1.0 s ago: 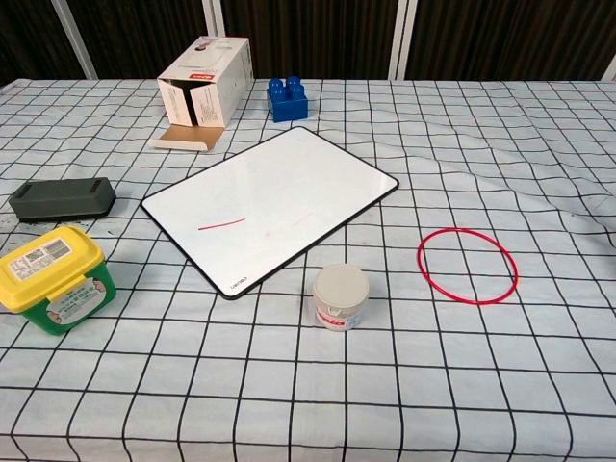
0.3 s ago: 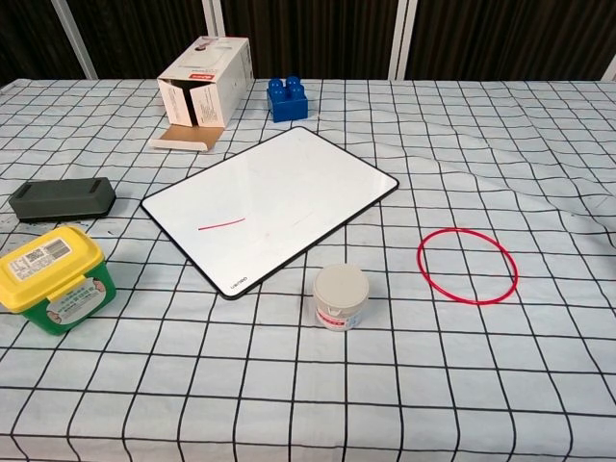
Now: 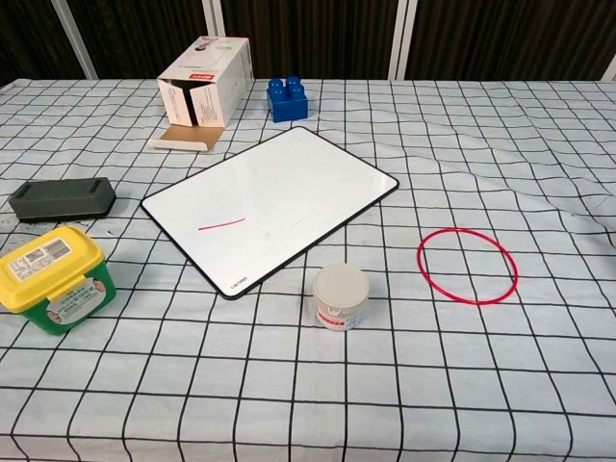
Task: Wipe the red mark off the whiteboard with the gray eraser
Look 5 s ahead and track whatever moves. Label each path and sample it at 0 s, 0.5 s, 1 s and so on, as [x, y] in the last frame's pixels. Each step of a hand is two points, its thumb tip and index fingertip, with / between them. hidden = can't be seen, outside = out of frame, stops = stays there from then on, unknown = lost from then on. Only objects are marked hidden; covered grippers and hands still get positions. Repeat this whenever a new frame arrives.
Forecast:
gray eraser: [63, 199] [63, 199] [63, 199] [63, 199] [63, 199] [63, 199] [63, 199] [63, 198] [109, 149] [177, 162] [222, 181]
left robot hand: outside outside outside [31, 187]/[69, 113] [48, 209]/[87, 160] [48, 212]/[79, 175] [49, 210]/[76, 180] [50, 207]/[74, 179] [93, 159]/[120, 128] [162, 171]/[188, 142] [209, 190]/[233, 162]

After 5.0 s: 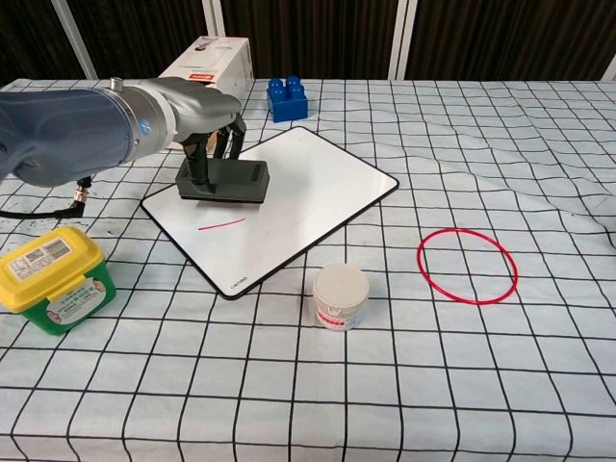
gray eraser: [222, 181] [243, 193] [239, 201] [226, 212] [218, 208] [222, 188] [186, 167] [120, 134] [47, 146] [46, 177] [58, 190]
left robot hand: [209, 190]/[233, 162] [227, 202]/[253, 174] [222, 210]/[251, 182] [203, 220]/[238, 194] [196, 217]/[231, 191] [204, 197]/[234, 171] [169, 178]/[198, 149] [100, 144]/[134, 113] [27, 156]/[57, 127] [28, 188]/[58, 159] [29, 201]/[84, 142]

